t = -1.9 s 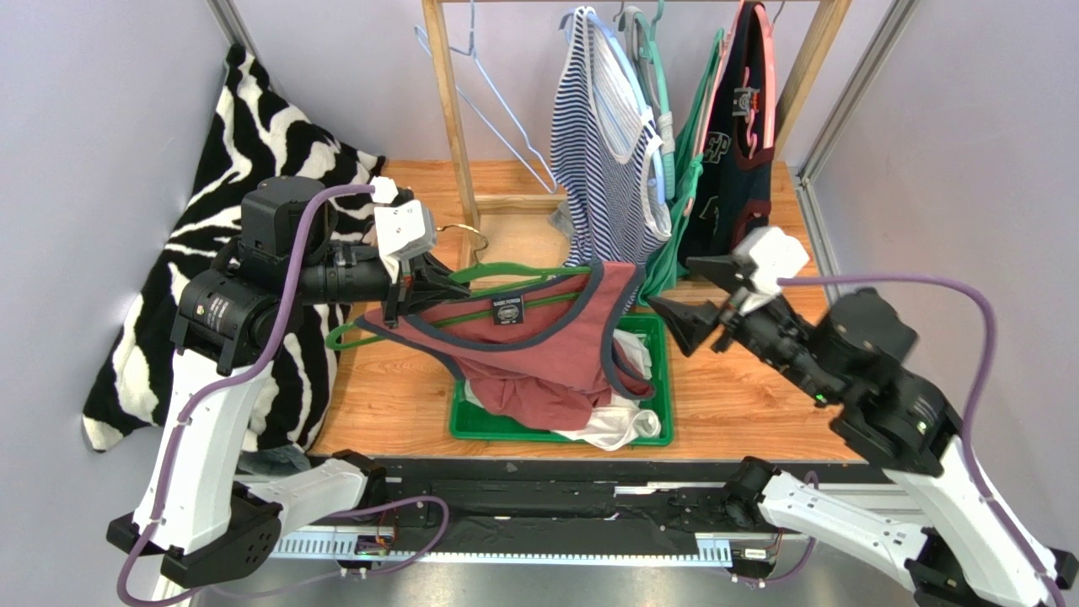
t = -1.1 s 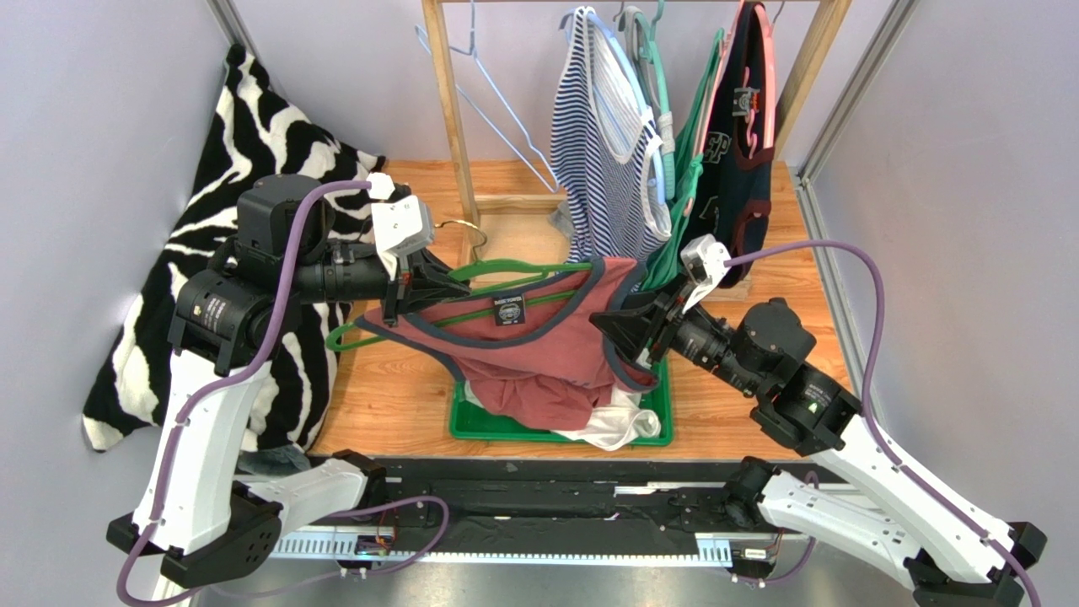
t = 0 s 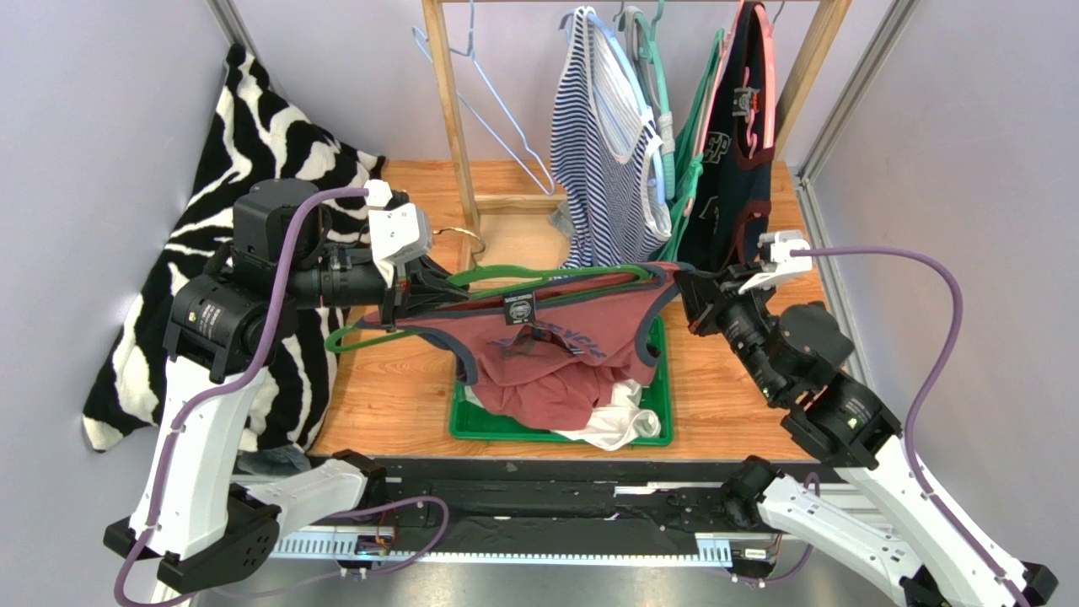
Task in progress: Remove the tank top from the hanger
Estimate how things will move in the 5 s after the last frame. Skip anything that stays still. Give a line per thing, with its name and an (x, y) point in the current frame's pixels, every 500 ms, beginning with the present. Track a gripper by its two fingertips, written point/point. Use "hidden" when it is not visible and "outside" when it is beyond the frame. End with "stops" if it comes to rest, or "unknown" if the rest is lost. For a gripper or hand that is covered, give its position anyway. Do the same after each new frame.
maroon tank top: (546, 344) (543, 353) (531, 366) (531, 368) (534, 368) (533, 368) (537, 352) (539, 349) (539, 349) (533, 341) (532, 339)
green hanger: (484, 297) (485, 298) (487, 297) (494, 315) (507, 312) (504, 317) (556, 287) (575, 290) (577, 290) (601, 296) (646, 298)
robot's left gripper: (469, 292)/(469, 292) (467, 293)/(467, 293) (473, 293)/(473, 293) (479, 311)/(479, 311) (495, 306)/(495, 306) (493, 305)/(493, 305) (468, 222)/(487, 287) (449, 251)/(478, 302) (480, 264)/(481, 265) (467, 245)/(467, 245) (441, 224)/(441, 224)
robot's right gripper: (678, 273)/(678, 273) (669, 297)/(676, 294) (667, 311)/(697, 269) (622, 308)/(640, 260) (599, 319)/(608, 281) (594, 328)/(594, 327) (636, 321)/(636, 321) (650, 328)/(650, 328) (649, 330)/(649, 330) (661, 335)/(661, 335) (731, 366)/(731, 366)

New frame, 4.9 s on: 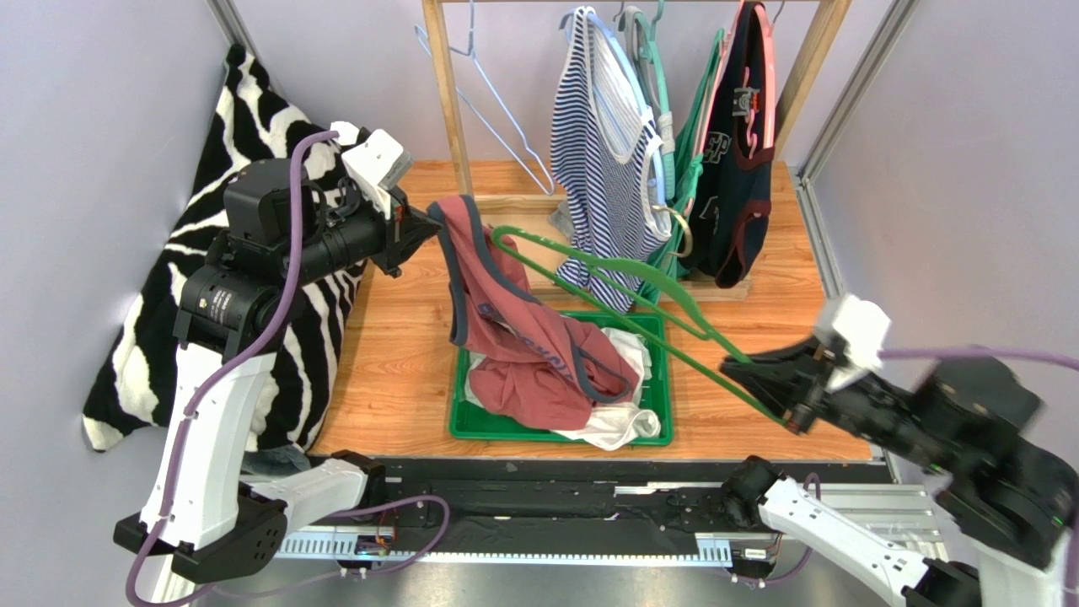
maroon tank top: (531, 337) (541, 354) (547, 368) stops
green hanger: (644, 307) (662, 217) (632, 188) (618, 159) (576, 125) (544, 95) (522, 94) (507, 89) (505, 91) (500, 102) (503, 105)
robot's left gripper: (440, 224)/(440, 224) (496, 259)/(496, 259) (507, 343)/(507, 343) (496, 361)/(499, 375) (500, 311)/(512, 358) (473, 262)/(494, 321) (439, 251)/(467, 311) (429, 248)/(460, 307) (432, 243)/(463, 301) stops
robot's right gripper: (722, 363)/(722, 363) (724, 284)/(724, 284) (664, 233)/(664, 233) (657, 214)/(657, 214) (610, 156)/(610, 156) (577, 129)/(577, 129) (558, 133)/(558, 133) (537, 132)/(537, 132) (523, 144)/(543, 138) (608, 95)/(653, 87) (620, 126)/(659, 120)

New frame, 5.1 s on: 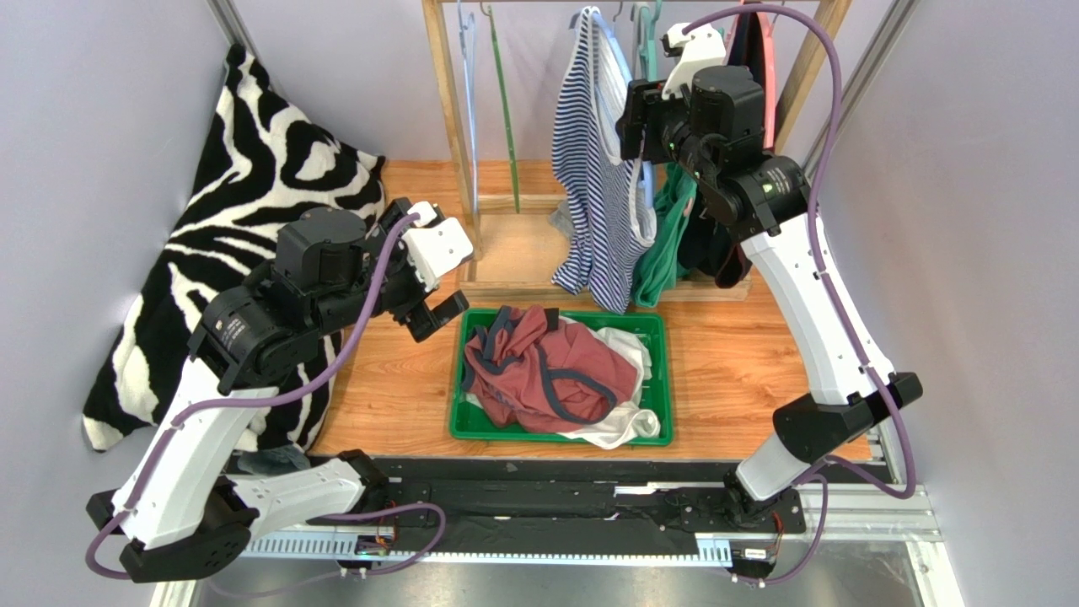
blue and white striped tank top: (602, 167) (603, 167) (604, 167) (602, 165) (603, 165) (611, 168) (625, 175) (621, 178) (607, 165) (600, 169) (616, 187)
light blue plastic hanger: (619, 103) (619, 102) (619, 101) (619, 97) (624, 94) (641, 93) (672, 93) (645, 93) (631, 87) (632, 101) (644, 137)
robot's right gripper: (621, 126)/(658, 120) (622, 107)/(684, 97) (599, 99)/(652, 84) (585, 107)/(636, 95) (612, 138)/(663, 130) (634, 126)/(646, 124) (670, 127)/(675, 127) (683, 129)/(687, 129) (640, 121)/(645, 120) (659, 144)/(664, 142) (686, 195)/(690, 190)

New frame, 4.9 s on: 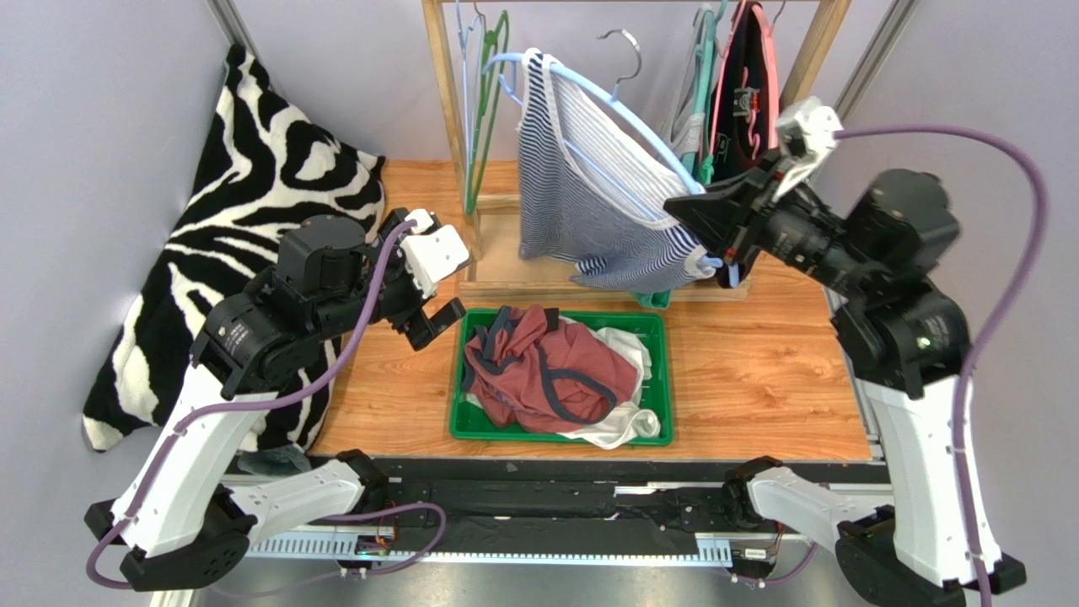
blue and white striped tank top: (607, 192) (655, 162) (620, 190) (599, 237) (588, 288) (570, 327) (566, 331) (561, 337) (560, 338) (554, 337) (548, 330)
light blue plastic hanger: (614, 147) (778, 94) (684, 109) (611, 153) (567, 238) (533, 292) (533, 302) (535, 307) (539, 307) (518, 308) (506, 299)
robot's left gripper: (429, 254)/(462, 309) (429, 253)/(461, 309) (430, 255)/(462, 311) (428, 257)/(459, 316) (368, 226)/(408, 299) (416, 229)/(440, 307) (470, 253)/(472, 308) (480, 286)/(480, 295) (511, 277)/(507, 309) (493, 295)/(493, 300) (471, 282)/(472, 288)
robot's right gripper: (669, 201)/(673, 197) (832, 205)/(838, 195) (727, 187)/(731, 181) (705, 226)/(709, 220) (667, 283)/(669, 276) (633, 319)/(633, 313) (627, 327)/(628, 320) (631, 331)/(631, 325) (626, 327)/(627, 320) (618, 316)/(621, 300) (648, 284)/(692, 232)

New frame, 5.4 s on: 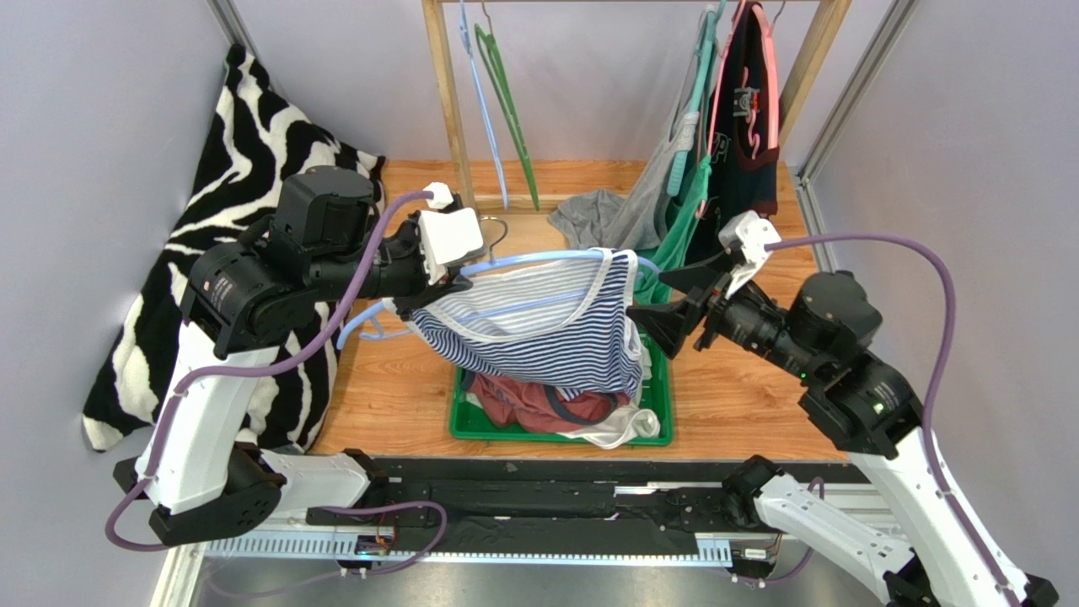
blue and white striped tank top: (543, 324) (540, 322) (542, 322) (550, 317) (557, 317) (560, 323) (551, 335) (542, 347) (539, 352) (540, 351) (545, 343)
light blue plastic hanger: (497, 290) (493, 286) (494, 286) (496, 289) (502, 290) (510, 286) (524, 279) (543, 294) (557, 323) (560, 323) (581, 320)
robot's left gripper: (470, 278)/(472, 284) (468, 277)/(470, 282) (468, 277)/(469, 283) (470, 281)/(471, 286) (470, 281)/(471, 287) (475, 277)/(476, 283) (472, 266)/(474, 271) (529, 293)/(529, 299) (534, 306)/(534, 312) (527, 300)/(526, 307) (520, 262)/(522, 311)
robot's right gripper: (626, 309)/(656, 277) (608, 281)/(634, 259) (599, 269)/(603, 266) (636, 246)/(636, 246) (683, 245)/(683, 245) (688, 281)/(688, 281) (666, 299)/(692, 294) (689, 299)/(732, 255) (649, 329)/(670, 277) (629, 334)/(642, 301) (646, 330)/(647, 326)

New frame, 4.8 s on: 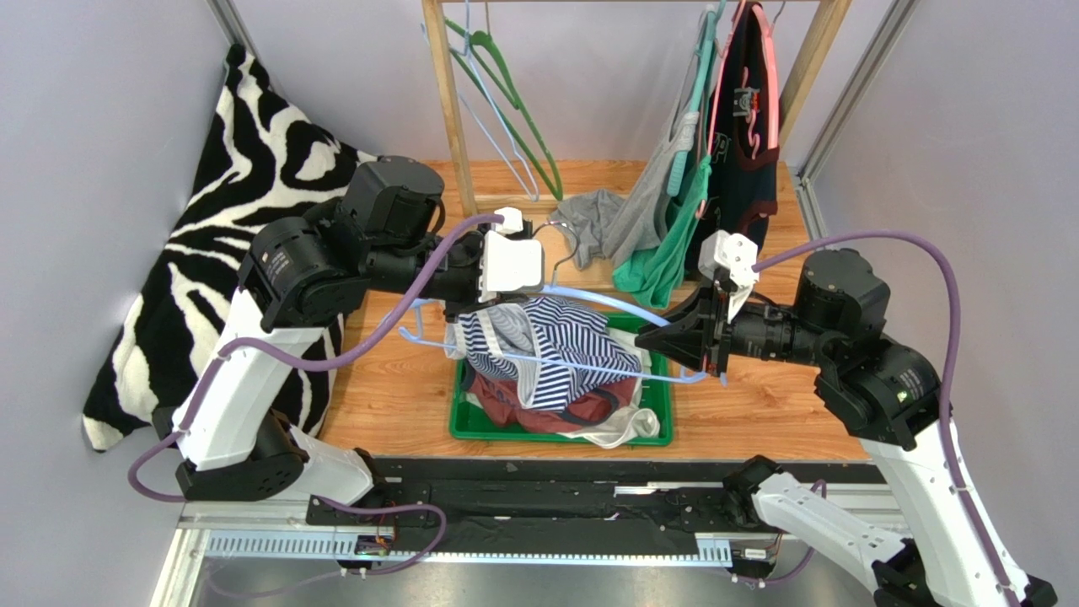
blue and white striped tank top: (543, 351) (548, 331) (551, 330) (552, 329) (542, 318) (534, 316) (541, 339) (538, 353) stops
light blue plastic hanger: (561, 334) (615, 297) (620, 290) (622, 291) (641, 288) (676, 249) (689, 172) (653, 132) (628, 105) (595, 91) (570, 91)
robot's left gripper: (526, 292)/(526, 300) (474, 225)/(493, 287) (509, 251)/(525, 301) (524, 276)/(524, 276) (467, 213)/(467, 213) (498, 238)/(498, 238) (536, 297)/(536, 297) (522, 311)/(530, 336) (515, 281)/(532, 334) (462, 248)/(482, 315) (450, 245)/(473, 310)
robot's right gripper: (635, 336)/(636, 332) (670, 319)/(673, 316) (672, 312)/(675, 308) (673, 314)/(676, 310) (692, 330)/(694, 327) (774, 320)/(778, 317) (740, 219)/(745, 217) (700, 165)/(704, 164) (663, 145)/(668, 143) (631, 123)/(635, 122) (595, 120)/(599, 118)

